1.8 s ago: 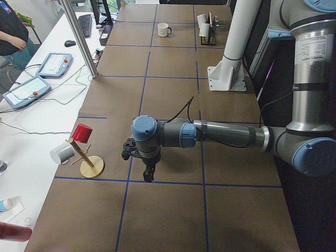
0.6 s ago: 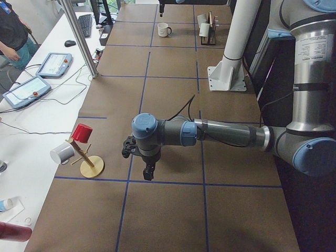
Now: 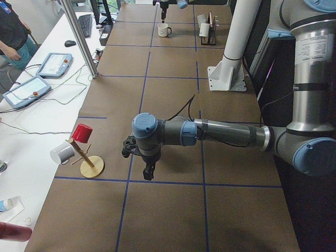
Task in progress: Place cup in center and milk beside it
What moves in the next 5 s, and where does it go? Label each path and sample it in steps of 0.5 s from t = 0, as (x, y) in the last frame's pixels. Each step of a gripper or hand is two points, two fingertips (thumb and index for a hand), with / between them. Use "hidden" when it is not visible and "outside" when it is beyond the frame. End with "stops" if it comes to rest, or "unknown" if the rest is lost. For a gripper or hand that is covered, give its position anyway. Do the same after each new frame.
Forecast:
white mug with dark handle: (164, 30) (164, 30) (163, 30) (160, 31) (155, 42) (151, 53) (151, 63) (152, 68) stops
human hand on the left: (20, 56)/(18, 60) (19, 56)/(17, 60) (17, 56)/(15, 60) (14, 57)/(11, 61) outside outside outside outside outside outside outside
robot's left gripper: (151, 177)/(157, 159) (151, 177)/(157, 159) (152, 178)/(157, 159) (152, 178)/(157, 160) (152, 177)/(157, 159) (152, 177)/(157, 159) (152, 177)/(157, 159) (152, 177)/(157, 159) (152, 177)/(157, 159) (149, 176)/(155, 158) (138, 169)/(146, 152)
robot's right gripper: (162, 24)/(164, 19) (163, 28)/(165, 24) (164, 29)/(164, 27) (160, 29)/(160, 29) (151, 36)/(151, 35) (151, 51)/(151, 51) (152, 61)/(152, 61) (152, 65)/(152, 65) (152, 67)/(154, 65) (145, 58)/(149, 52) (140, 34)/(143, 28)

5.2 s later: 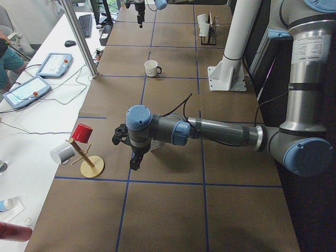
blue and white milk carton: (152, 135) (152, 135) (152, 135) (152, 135) (152, 135) (151, 133) (149, 127) (147, 121) (148, 103) (150, 84) (151, 70)
robot's left gripper: (137, 167)/(146, 150) (135, 159)/(143, 142) (135, 144)/(140, 127) (147, 131)/(146, 116) (152, 133)/(150, 119) (154, 136)/(153, 122) (154, 136)/(153, 125) (146, 117)/(146, 112) (142, 85)/(143, 80) (147, 66)/(147, 62) (151, 65)/(152, 62)
robot's right gripper: (141, 26)/(142, 21) (151, 8)/(150, 4) (168, 4)/outside (170, 4)/outside stops

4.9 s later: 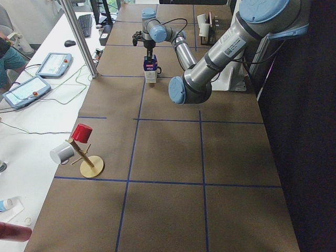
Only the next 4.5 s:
robot's left gripper: (150, 65)/(151, 61) (153, 67)/(153, 63) (151, 67)/(152, 59) (140, 68)/(143, 59) (126, 106)/(133, 95) (139, 162)/(147, 146) (159, 187)/(164, 168) (158, 188)/(164, 169) (156, 186)/(162, 168) (157, 185)/(163, 167)

